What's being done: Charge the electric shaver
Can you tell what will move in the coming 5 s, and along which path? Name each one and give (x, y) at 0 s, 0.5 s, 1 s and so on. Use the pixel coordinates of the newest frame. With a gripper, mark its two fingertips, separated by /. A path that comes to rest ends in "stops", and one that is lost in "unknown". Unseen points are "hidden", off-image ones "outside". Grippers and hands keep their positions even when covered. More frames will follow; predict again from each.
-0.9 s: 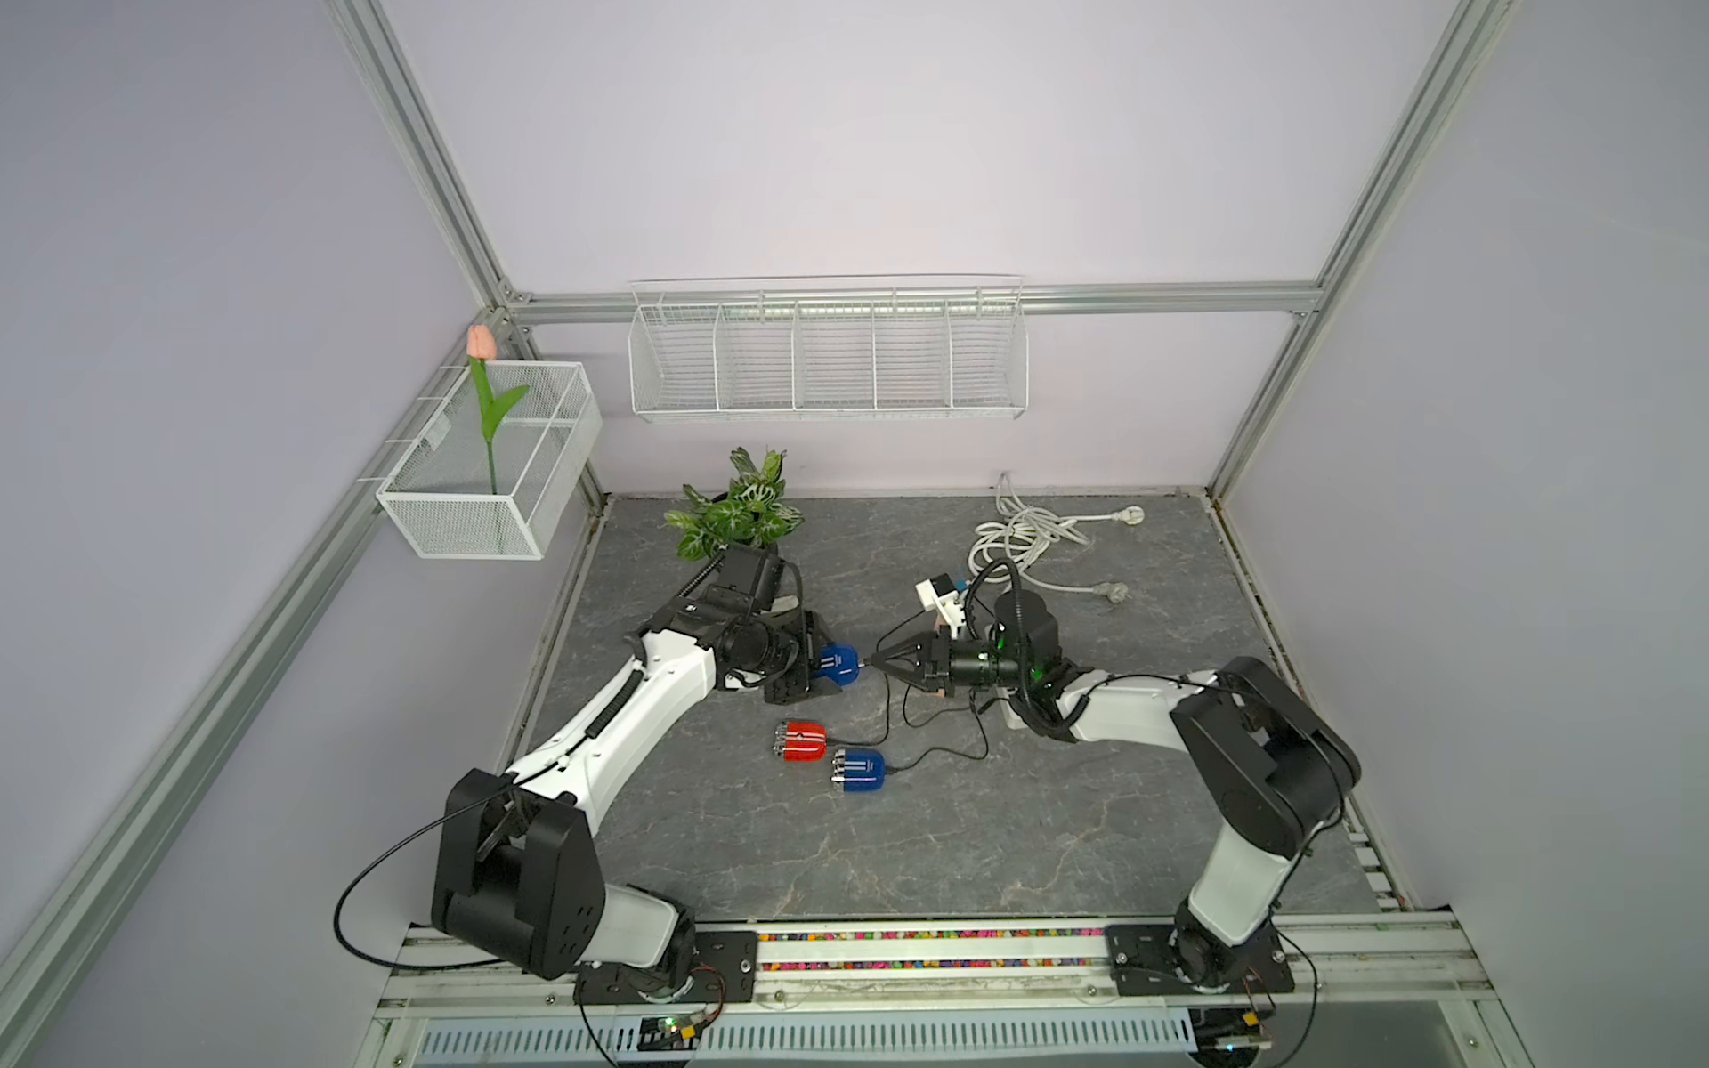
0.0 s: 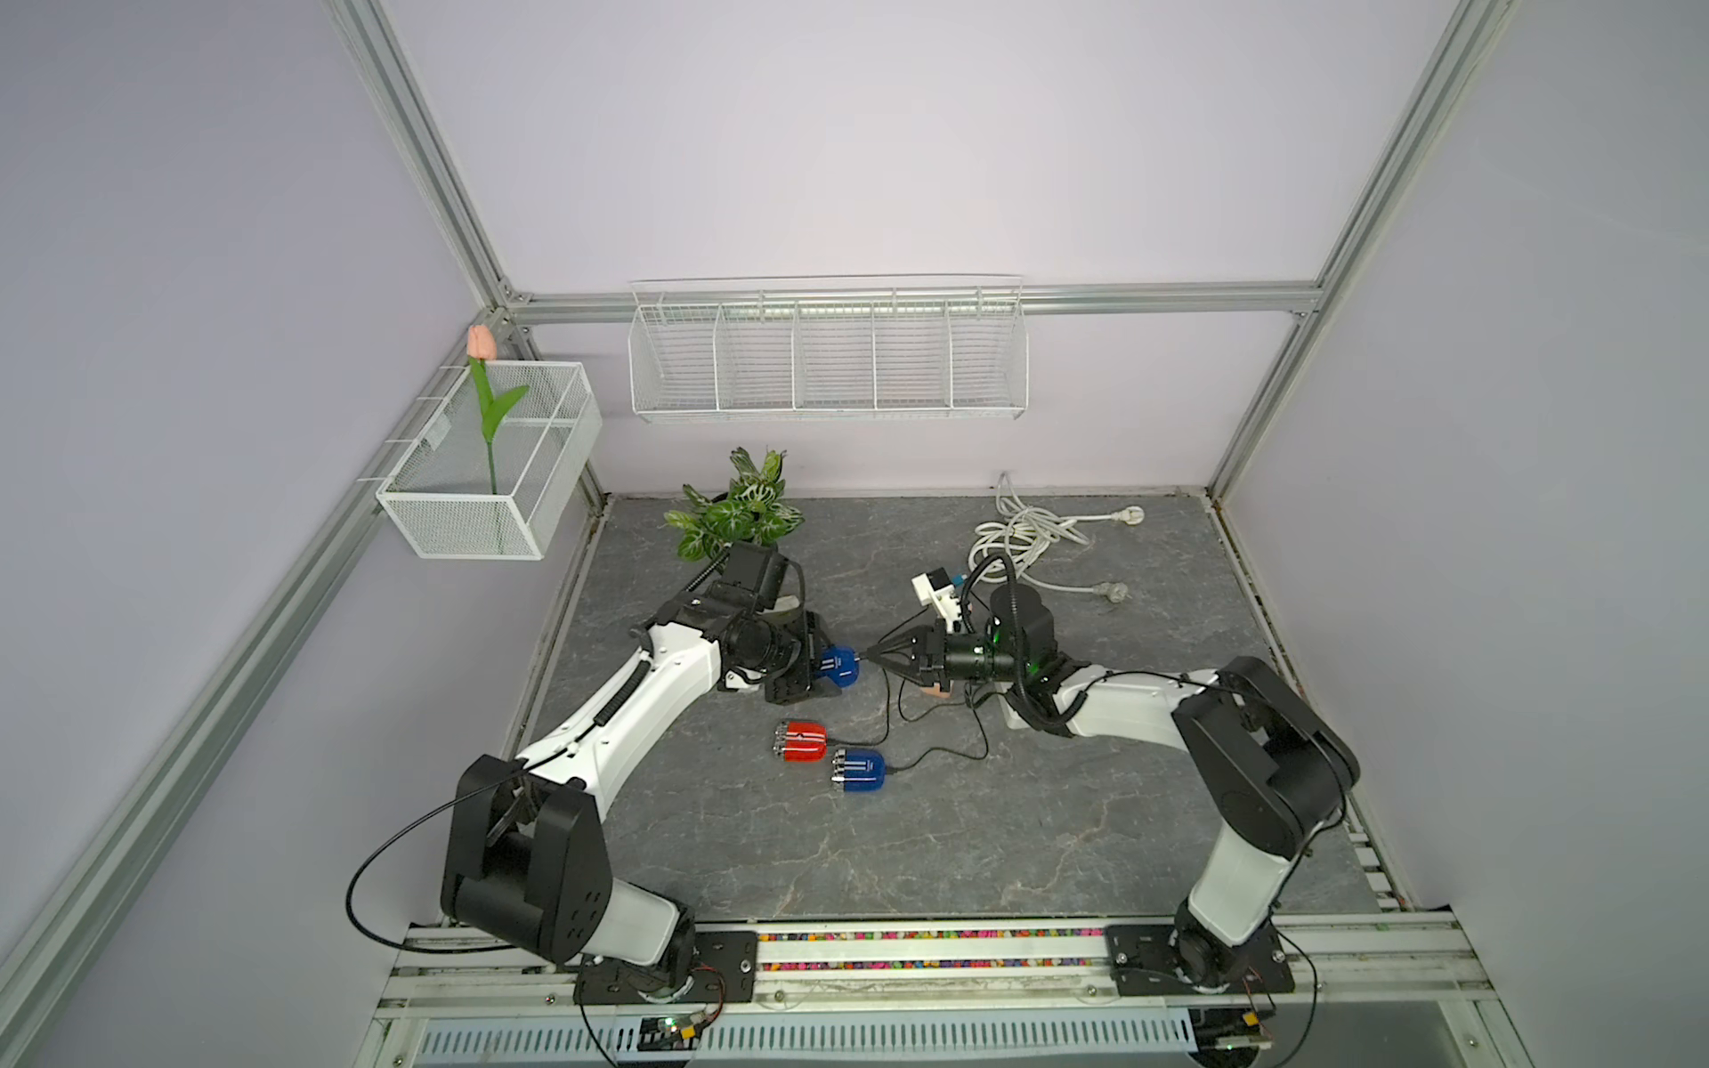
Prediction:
blue electric shaver: (830, 667) (830, 667) (830, 667) (829, 664) (828, 661) (829, 658) (834, 654) (837, 650) (838, 668) (821, 776) (815, 828)
black charging cable: (932, 710) (933, 711) (934, 713) (931, 711) (929, 709) (929, 706) (930, 704) (933, 702) (938, 708) (941, 748) (943, 764)
robot's left gripper: (838, 690)/(835, 651) (837, 692)/(834, 653) (838, 693)/(835, 654) (838, 690)/(834, 652) (834, 682)/(832, 644) (838, 680)/(837, 642) (842, 679)/(842, 640) (844, 670)/(843, 632) (842, 679)/(842, 639) (828, 779)/(838, 737) (809, 855)/(822, 815)
robot's right gripper: (867, 654)/(867, 655) (867, 658)/(868, 659) (868, 663)/(869, 663) (868, 661)/(868, 662) (862, 654)/(863, 655) (864, 653)/(865, 654) (867, 655)/(868, 656) (866, 646)/(867, 648) (879, 647)/(893, 661) (913, 619)/(933, 633) (923, 629)/(945, 641)

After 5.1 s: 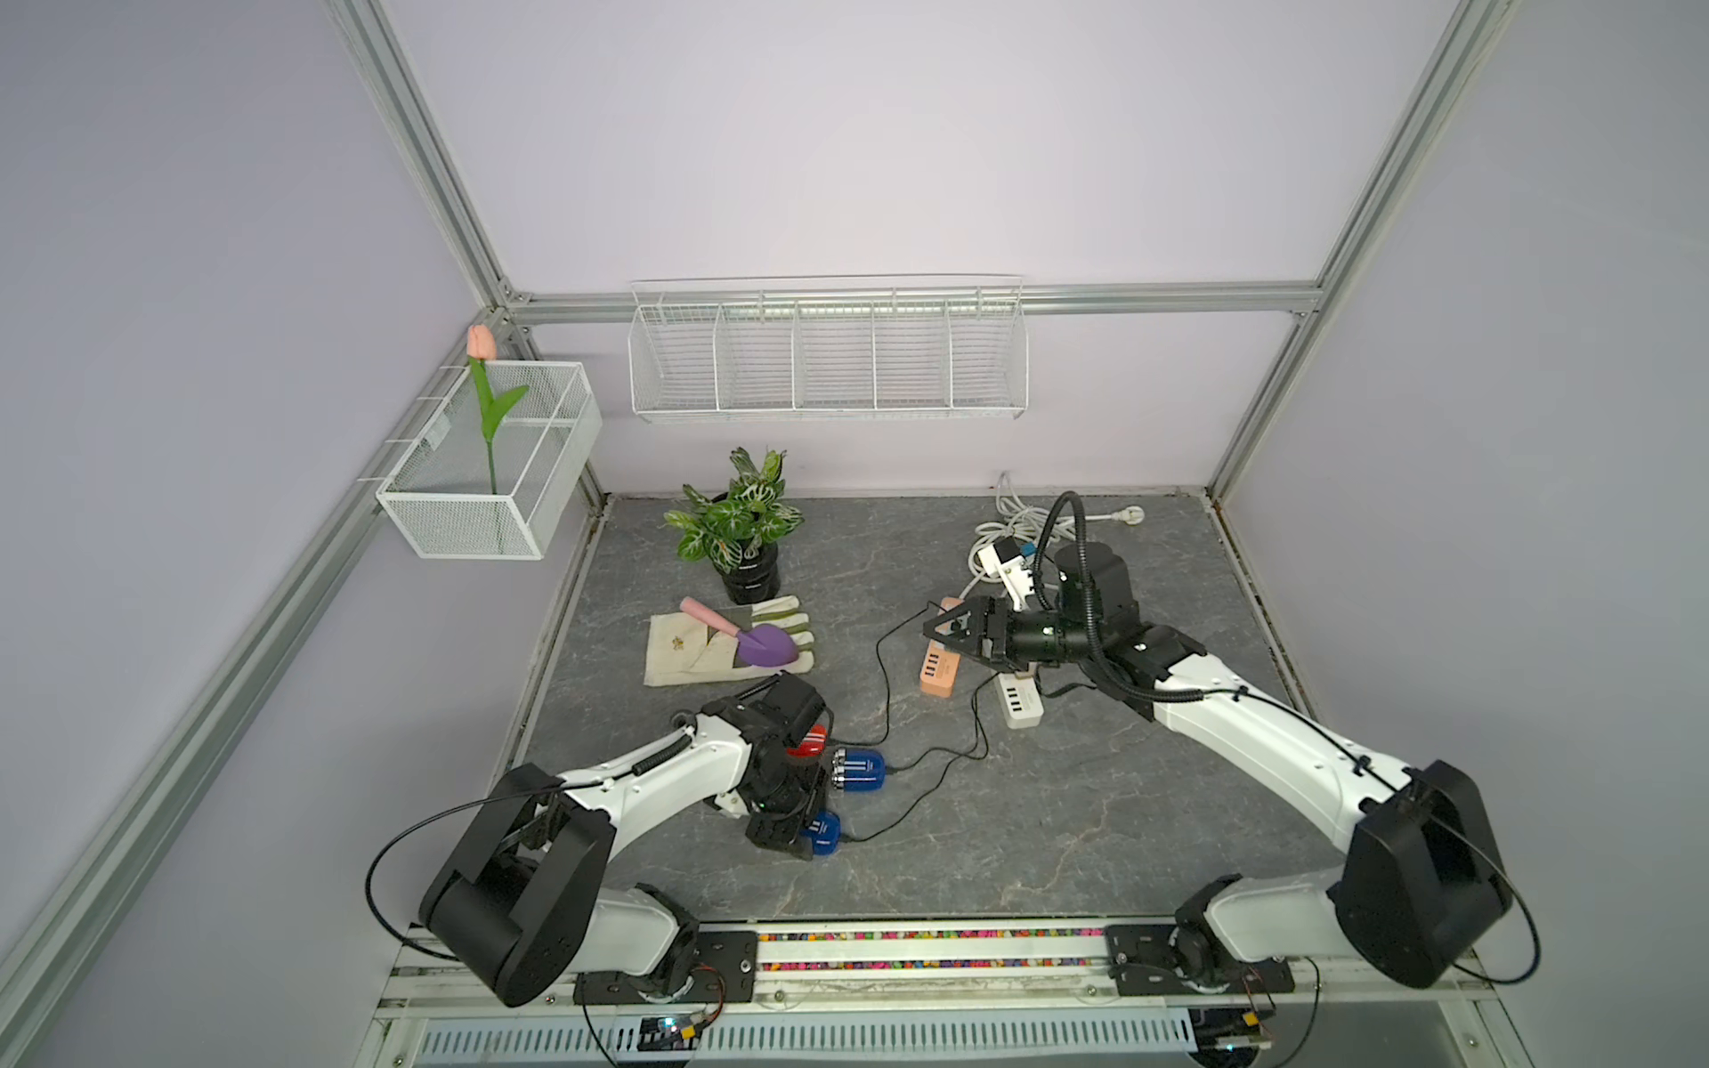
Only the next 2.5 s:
robot's left gripper: (808, 855)/(822, 815) (788, 843)/(816, 771) (627, 712)/(671, 646) (608, 689)/(672, 658) (631, 663)/(694, 642) (629, 647)/(693, 626)
robot's right gripper: (924, 629)/(945, 641) (957, 613)/(990, 628) (1172, 607)/(1240, 637) (1157, 661)/(1220, 678) (1130, 651)/(1190, 660) (1130, 630)/(1190, 638)

